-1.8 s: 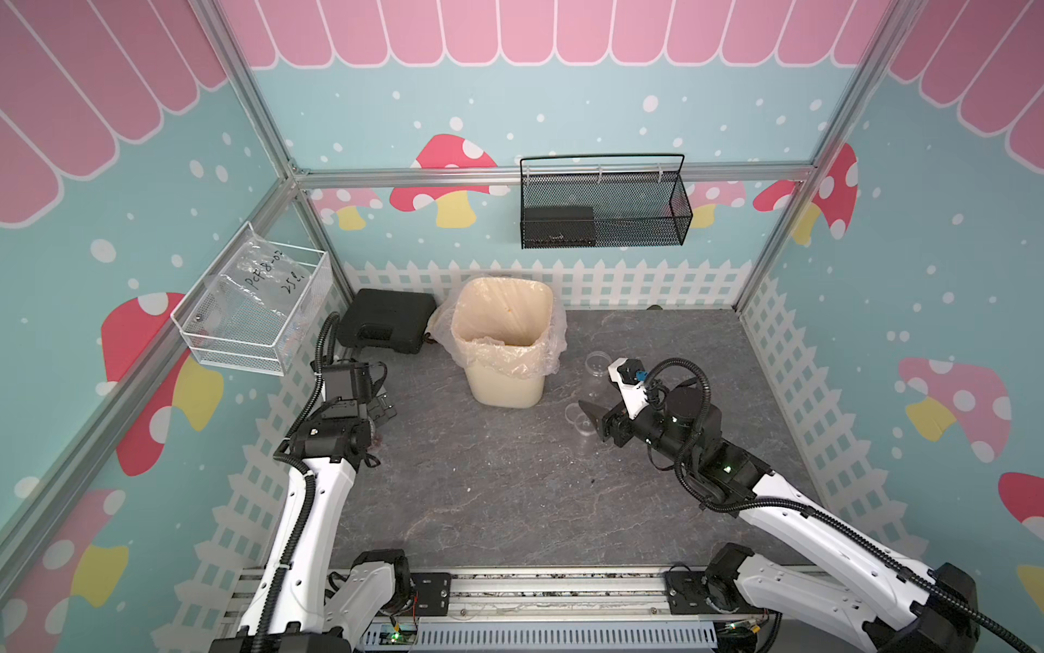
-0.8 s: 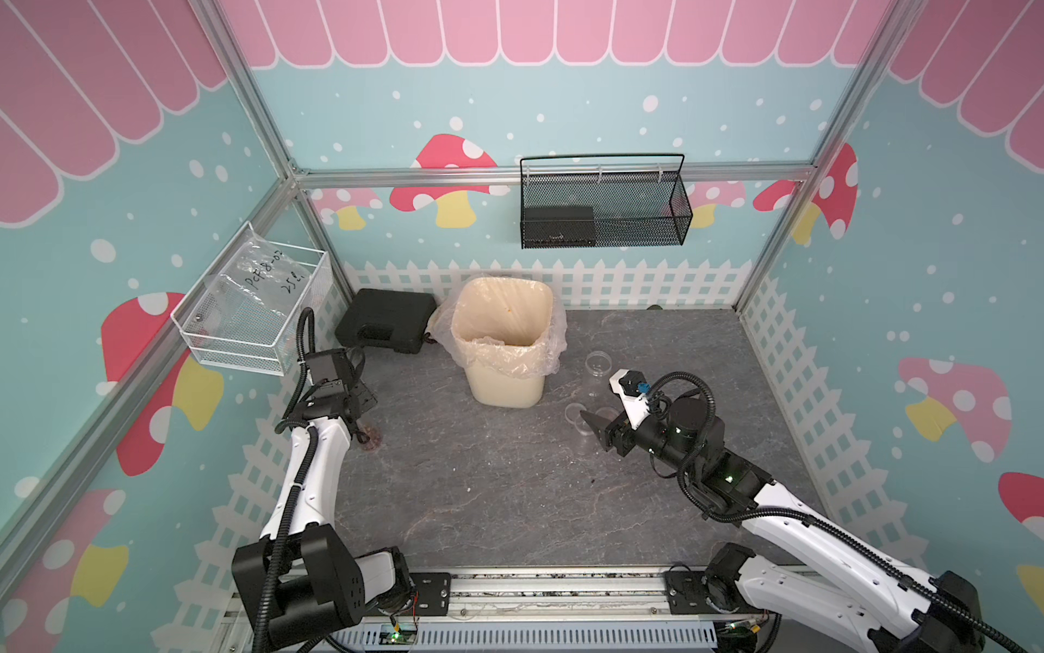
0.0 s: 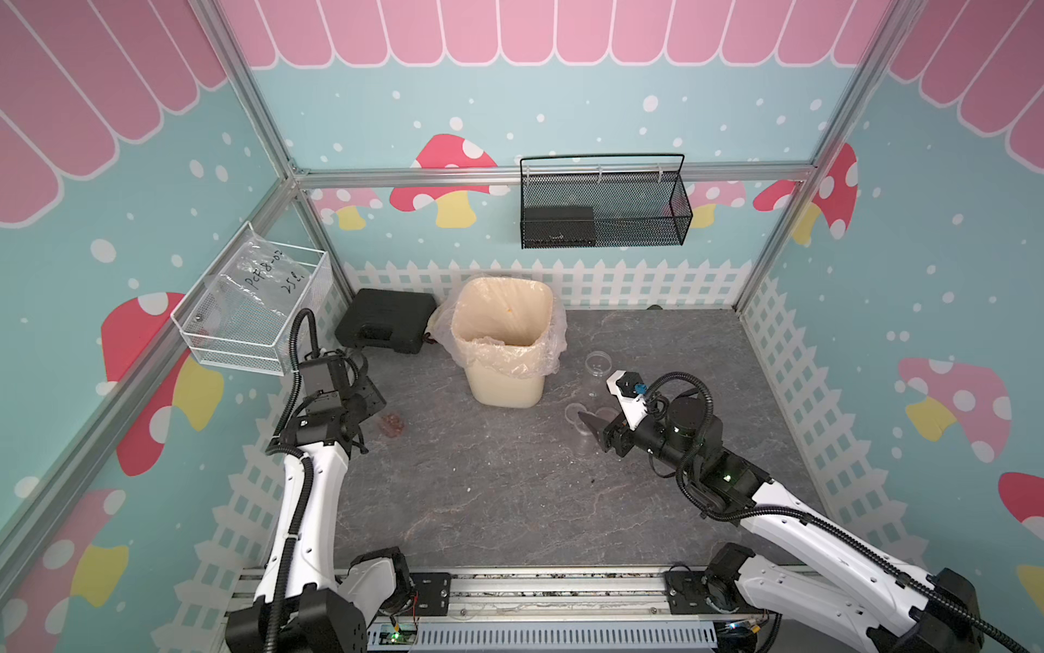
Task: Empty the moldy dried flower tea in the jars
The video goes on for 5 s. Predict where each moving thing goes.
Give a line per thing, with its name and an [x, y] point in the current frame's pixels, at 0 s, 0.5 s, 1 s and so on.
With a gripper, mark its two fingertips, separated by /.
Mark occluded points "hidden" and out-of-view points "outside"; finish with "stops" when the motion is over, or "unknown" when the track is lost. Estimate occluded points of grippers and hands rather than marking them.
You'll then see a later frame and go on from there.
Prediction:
clear jar with dried flower tea: [374, 408] [437, 410] [481, 432] [515, 446] [529, 442] [543, 433] [557, 419] [562, 406] [567, 393] [568, 389] [559, 402]
translucent round jar lid: hidden [418, 390] [459, 412] [494, 424] [510, 419] [527, 408] [548, 387] [563, 371] [578, 354] [582, 351] [582, 371]
robot's left gripper: [350, 403]/[373, 390] [410, 396]/[434, 393] [465, 412]/[483, 421] [493, 421]/[509, 434] [515, 415]/[530, 431] [515, 408]/[532, 425] [507, 388]/[536, 423] [541, 401]/[573, 439] [550, 393]/[582, 428] [558, 400]/[574, 415] [551, 407]/[561, 419]
robot's right gripper: [579, 414]/[605, 388] [576, 420]/[599, 391] [556, 433]/[571, 401] [533, 442]/[539, 404] [516, 450]/[516, 418] [515, 439]/[518, 414] [545, 399]/[558, 380] [568, 370]/[583, 360] [562, 367]/[576, 361] [561, 366]/[574, 360] [561, 392]/[591, 363]

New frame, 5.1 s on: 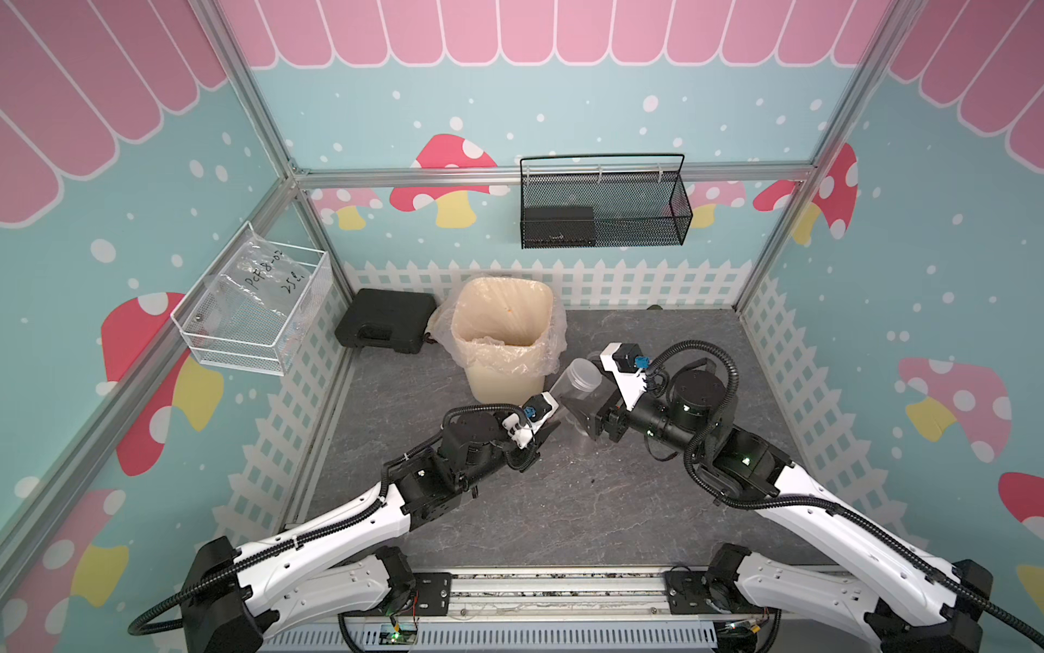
clear jar with dried flower tea: [556, 405] [545, 426] [539, 428] [542, 432] [543, 434] [543, 433] [542, 433] [541, 434] [539, 434] [532, 434] [529, 434]
translucent round jar lid: [582, 375] [582, 410] [573, 411] [577, 417] [579, 421] [579, 420] [577, 421] [574, 422] [571, 423] [563, 420] [560, 421]
robot's left gripper: [547, 409]/[557, 421] [530, 421]/[538, 436] [524, 419]/[533, 433] [525, 423]/[533, 437] [525, 433]/[532, 447] [526, 430]/[534, 444] [527, 433]/[535, 448] [534, 409]/[556, 453] [543, 418]/[558, 449] [538, 416]/[552, 441] [534, 417]/[547, 441]
robot's right gripper: [562, 398]/[591, 365] [559, 431]/[577, 391] [569, 429]/[587, 391] [566, 428]/[577, 398] [567, 424]/[573, 406] [566, 435]/[583, 396] [564, 436]/[571, 415] [557, 439]/[563, 419] [555, 438]/[561, 418] [562, 440]/[573, 407] [558, 433]/[572, 404]

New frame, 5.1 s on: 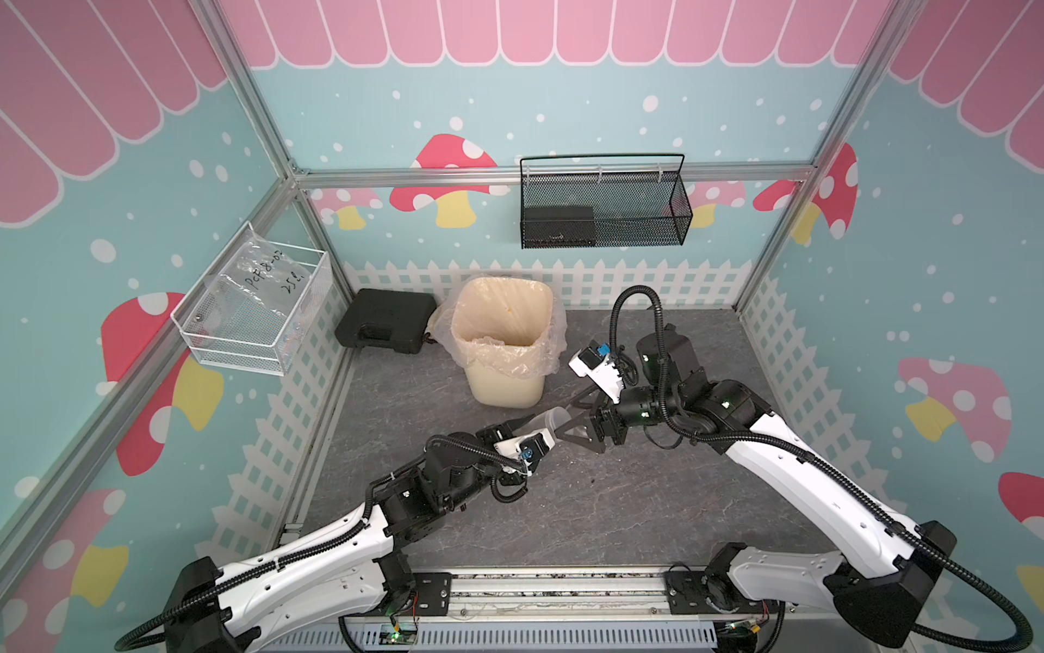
robot's right gripper: [556, 433]/[570, 405] [553, 435]/[563, 414] [557, 443]/[560, 421] [562, 450]/[559, 415] [559, 427]/[576, 400] [548, 425]/[561, 413] [556, 438]/[560, 415] [565, 456]/[558, 413] [565, 423]/[582, 387] [554, 430]/[570, 412] [554, 435]/[562, 420]

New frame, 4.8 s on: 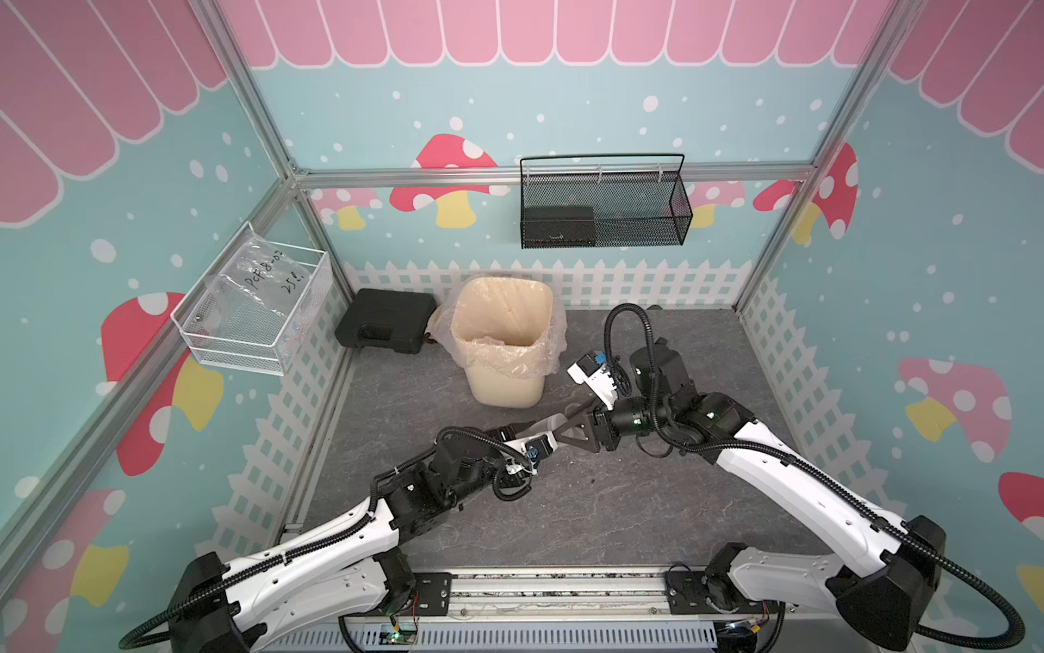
clear jar with dried flower tea: [530, 439] [531, 443] [532, 444] [532, 444] [532, 441] [532, 442] [531, 442] [526, 438] [518, 429] [507, 418] [504, 417]
translucent round jar lid: [559, 426] [562, 433] [563, 436] [563, 435] [561, 430] [561, 430] [561, 431] [569, 437] [581, 446] [592, 464] [590, 489]
robot's left gripper: [534, 424]/[544, 448] [540, 428]/[549, 453] [541, 435]/[550, 461] [538, 428]/[547, 453] [536, 427]/[546, 451] [533, 426]/[543, 450] [537, 426]/[546, 451] [536, 426]/[546, 451] [531, 421]/[543, 445] [514, 397]/[531, 418] [510, 395]/[529, 415]
robot's right gripper: [554, 435]/[563, 423] [563, 445]/[561, 417] [567, 458]/[557, 403] [569, 432]/[581, 398] [557, 433]/[571, 418] [554, 438]/[563, 425] [565, 445]/[563, 415] [572, 445]/[568, 415] [581, 451]/[583, 421] [587, 475]/[598, 456] [586, 500]/[600, 485]

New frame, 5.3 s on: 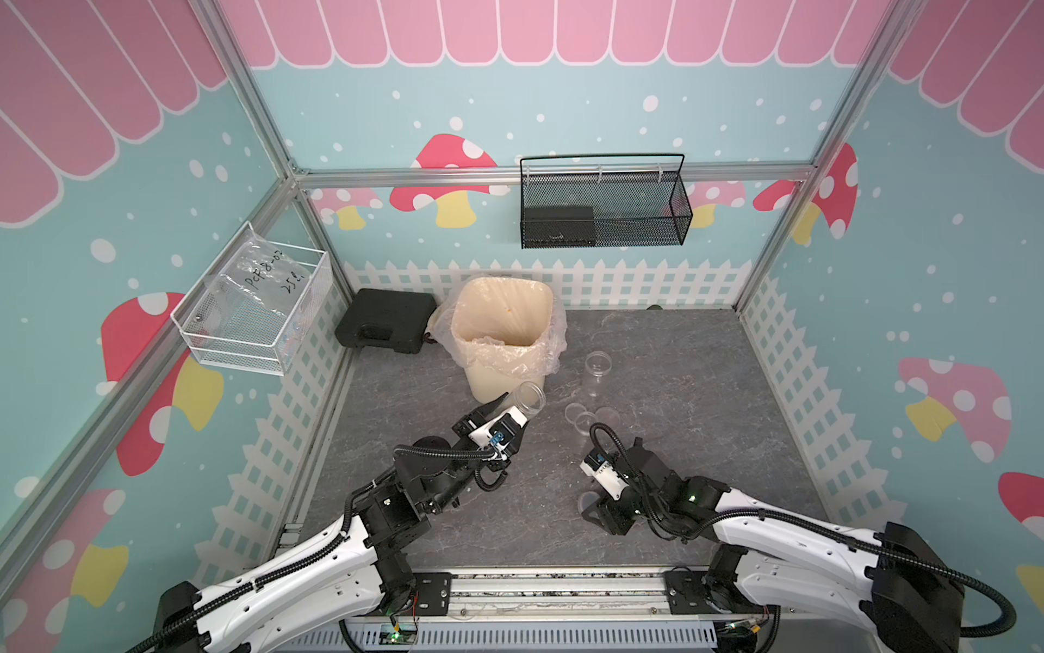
clear jar with dried flower tea: [502, 416] [500, 410] [497, 404] [489, 352] [483, 323] [483, 325] [486, 323] [484, 322] [480, 318] [476, 313] [474, 309]
robot's left gripper: [508, 396]/[527, 416] [508, 395]/[527, 416] [505, 394]/[524, 414] [479, 334]/[501, 353] [477, 297]/[485, 320] [483, 286]/[479, 308] [490, 284]/[483, 305] [490, 284]/[483, 306] [484, 288]/[479, 309] [478, 281]/[477, 303] [473, 275]/[480, 298]
robot's right gripper: [584, 515]/[598, 499] [582, 529]/[595, 513] [572, 528]/[593, 499] [560, 470]/[584, 438] [564, 447]/[592, 416] [580, 455]/[608, 425] [582, 454]/[610, 425] [579, 454]/[607, 425] [563, 427]/[593, 397] [552, 313]/[569, 304] [535, 297]/[543, 299]

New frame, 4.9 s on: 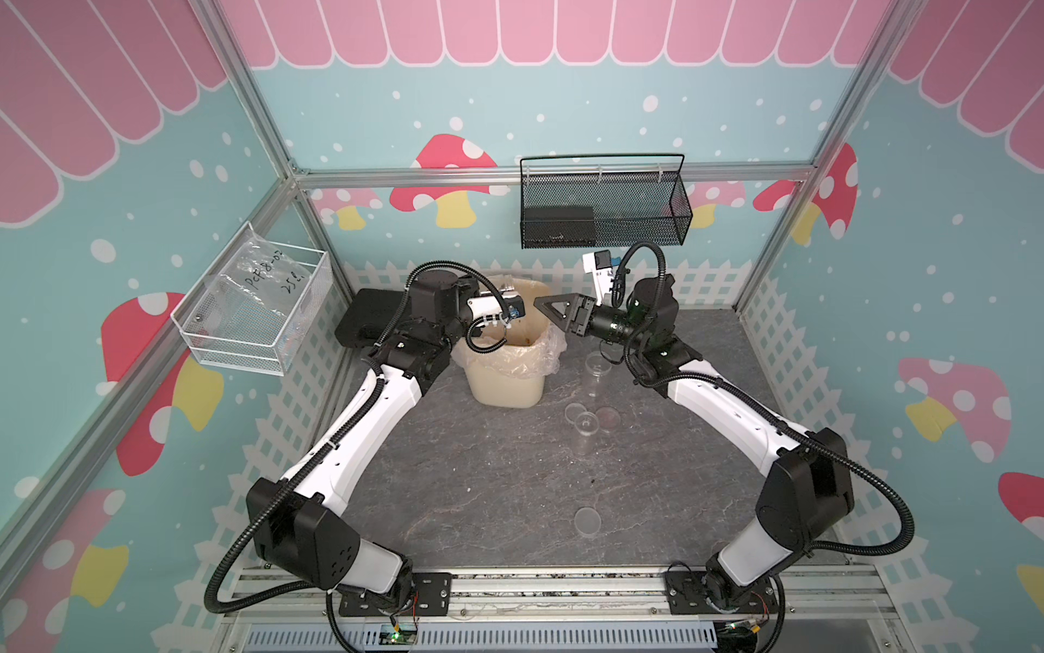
clear jar with dried flower tea: [473, 310] [476, 302] [473, 294] [475, 295] [478, 298] [479, 295] [481, 291] [485, 293] [491, 296] stops
robot's left gripper: [474, 276]/[479, 299] [481, 280]/[491, 302] [478, 271]/[494, 293] [479, 274]/[494, 296] [478, 285]/[490, 307] [473, 273]/[495, 310] [450, 274]/[496, 306] [416, 302]/[440, 283] [447, 307]/[445, 276] [469, 291]/[465, 270] [463, 287]/[459, 270]
robot's right gripper: [536, 301]/[544, 302] [531, 285]/[537, 287] [529, 287]/[538, 288] [516, 281]/[526, 281] [500, 285]/[503, 285] [502, 289]/[503, 288] [513, 286]/[515, 285] [518, 302]/[519, 301] stops

